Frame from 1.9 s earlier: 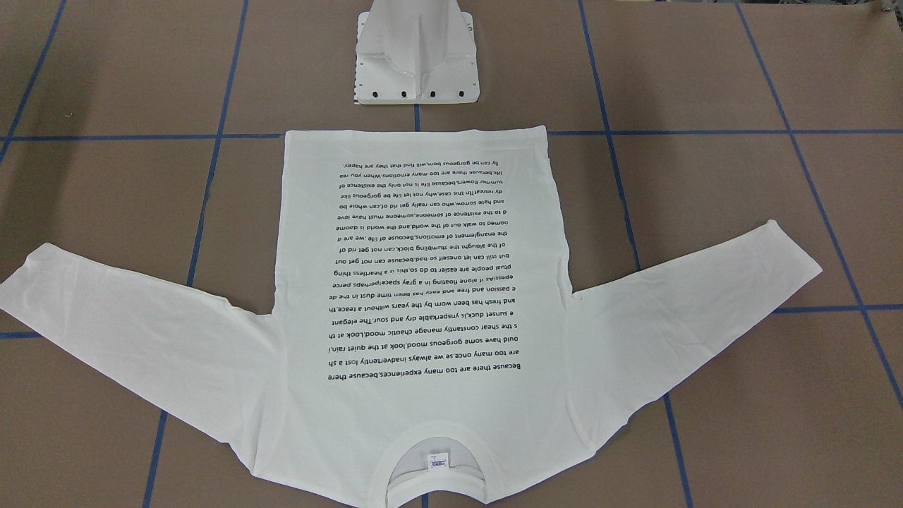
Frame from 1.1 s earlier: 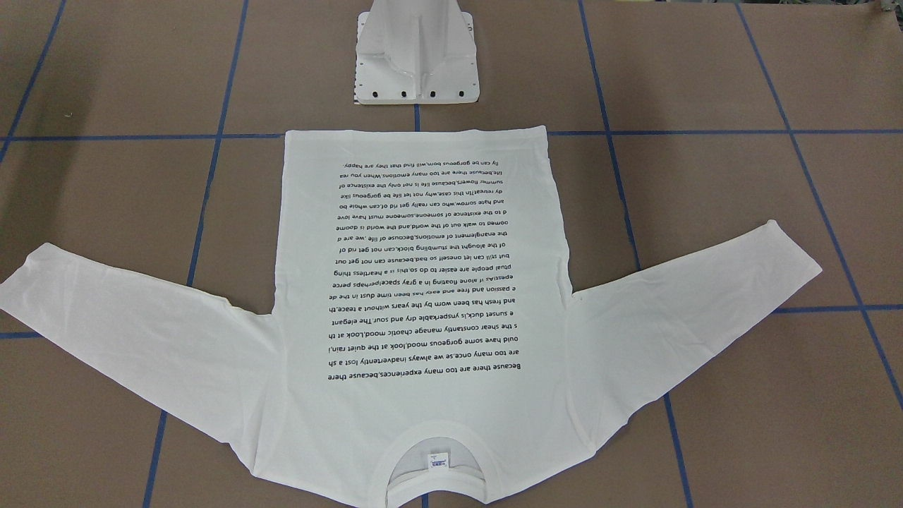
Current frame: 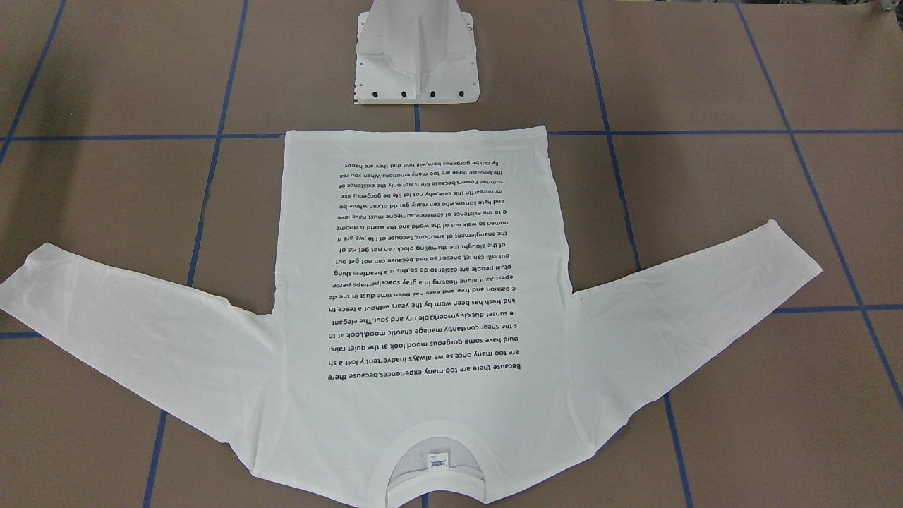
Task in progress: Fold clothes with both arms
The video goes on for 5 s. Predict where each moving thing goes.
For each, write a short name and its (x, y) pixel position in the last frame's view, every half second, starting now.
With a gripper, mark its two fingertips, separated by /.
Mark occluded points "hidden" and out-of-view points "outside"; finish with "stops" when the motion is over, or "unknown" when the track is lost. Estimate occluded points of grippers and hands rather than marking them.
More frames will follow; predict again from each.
white long-sleeved shirt with black text: (418, 325) (418, 325) (418, 325) (418, 325) (418, 325) (418, 325) (418, 325) (420, 326) (434, 326) (450, 326) (460, 325)
robot's right gripper: outside outside (8, 238)/outside (42, 258)/outside (55, 261)/(14, 257) (52, 263)/(23, 260) (40, 263)/(40, 263) (54, 266)/(54, 266) (131, 289)/(131, 289) (304, 273)/(304, 273) (431, 258)/(430, 258)

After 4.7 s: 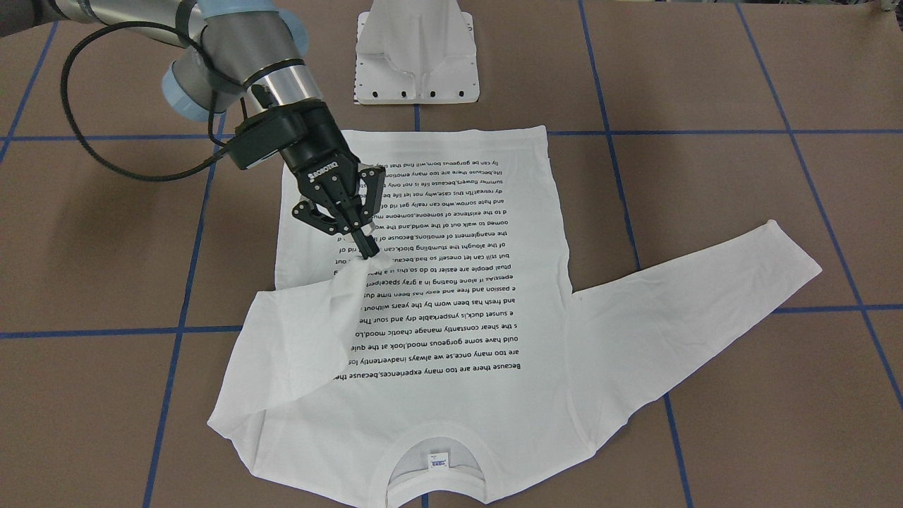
robot's left gripper: outside outside outside outside outside outside outside/(898, 159) outside/(844, 184) (849, 217)/(797, 198) (812, 221)/(764, 207) (799, 226)/(754, 215)
robot's right gripper: (372, 258)/(372, 259) (461, 258)/(460, 258) (501, 258)/(500, 258) (522, 245)/(511, 249) (543, 238)/(525, 243) (515, 236)/(460, 240) (358, 251)/(295, 244) (137, 240)/(63, 243) outside outside outside

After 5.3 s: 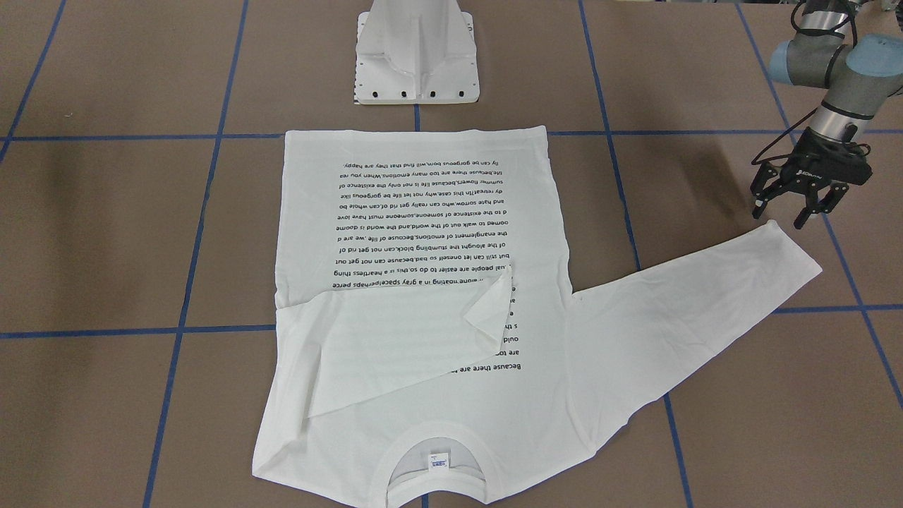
white long-sleeved shirt with black text: (467, 322) (467, 322) (466, 322) (465, 323) (464, 323) (452, 323) (439, 321) (427, 319) stops
robot's left gripper: (795, 228)/(754, 218) (790, 229)/(754, 221) (783, 231)/(756, 225) (765, 229)/(764, 229) (725, 228)/(724, 227) (639, 250)/(638, 250) (502, 242)/(502, 241) (402, 208)/(402, 207) (369, 207)/(368, 207) (374, 214)/(348, 200) (423, 218)/(373, 193)

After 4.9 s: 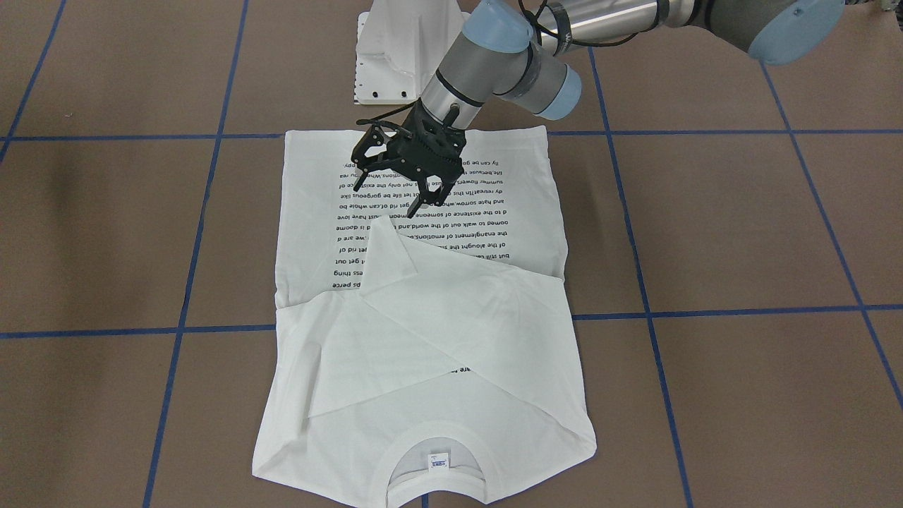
robot's left gripper: (407, 215)/(359, 190) (493, 226)/(442, 196) (594, 222)/(542, 188) (654, 225)/(601, 188) stops
robot's right gripper: outside (64, 231)/outside (250, 239)/(191, 235) (342, 248)/(288, 237) (403, 280)/(354, 263) (421, 273)/(379, 258) (422, 276)/(381, 262) (421, 282)/(386, 271) (412, 277)/(395, 271) (393, 267)/(392, 266) (337, 268)/(336, 268)

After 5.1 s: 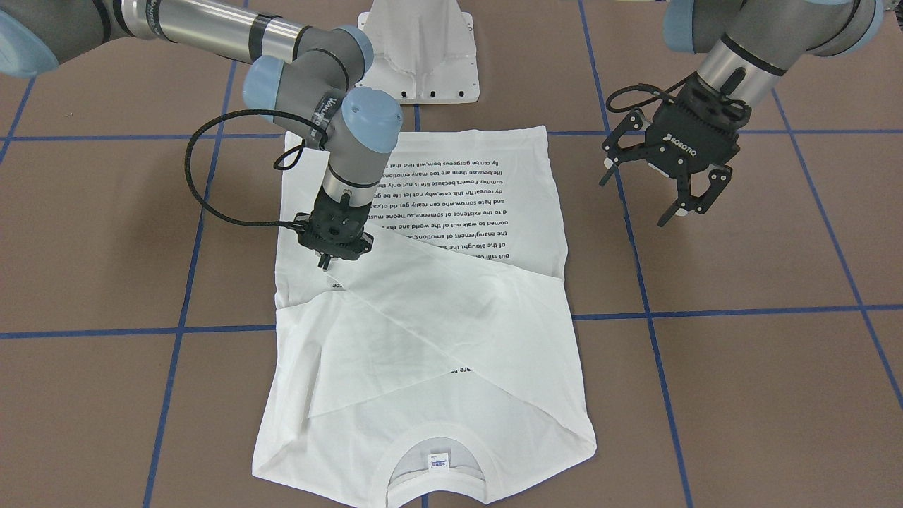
robot's left gripper: (658, 223)/(605, 186) (658, 223)/(605, 186) (635, 213)/(583, 181) (588, 176)/(540, 156) (572, 151)/(528, 140) (569, 147)/(529, 140) (558, 142)/(534, 138) (554, 141)/(536, 138) (552, 139)/(534, 136) (550, 136)/(534, 134) (544, 135)/(537, 134)
robot's right gripper: (325, 265)/(324, 265) (326, 265)/(304, 258) (319, 211)/(265, 204) (316, 176)/(267, 175) (314, 156)/(268, 155) stops

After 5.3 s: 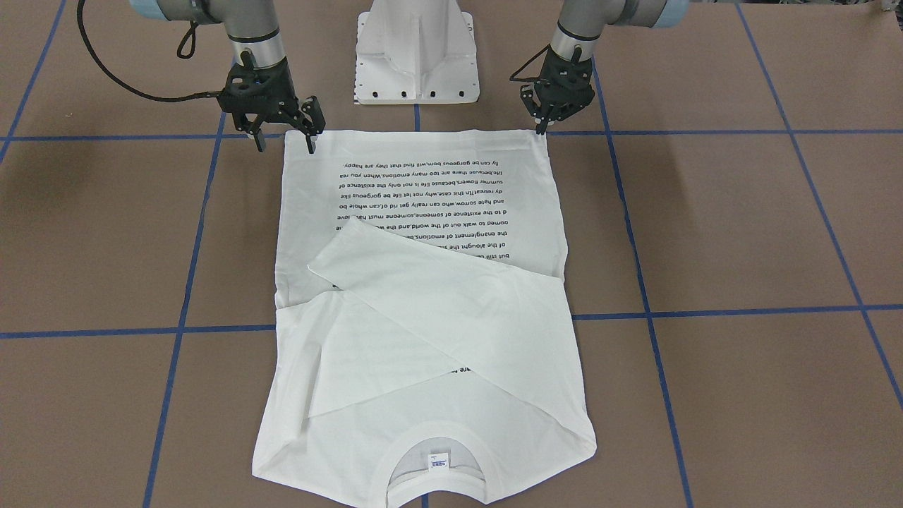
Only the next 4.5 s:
white long-sleeved shirt with black text: (426, 317) (426, 317) (426, 317) (426, 317) (426, 317) (426, 317) (421, 297) (407, 240) stops
robot's left gripper: (539, 133)/(538, 133) (535, 128)/(535, 128) (536, 130)/(535, 130) (537, 131)/(537, 131) (537, 131)/(537, 131) (537, 129)/(536, 129) (531, 115)/(531, 114) (537, 20)/(536, 19) (526, 16)/(526, 16) (557, 101)/(556, 101)
robot's right gripper: (311, 153)/(266, 151) (309, 150)/(264, 148) (315, 141)/(280, 139) (309, 143)/(278, 141) (304, 143)/(280, 141) (298, 141)/(293, 141) (296, 124)/(294, 124) (272, 39)/(270, 39) (254, 30)/(252, 30) (242, 91)/(240, 91)

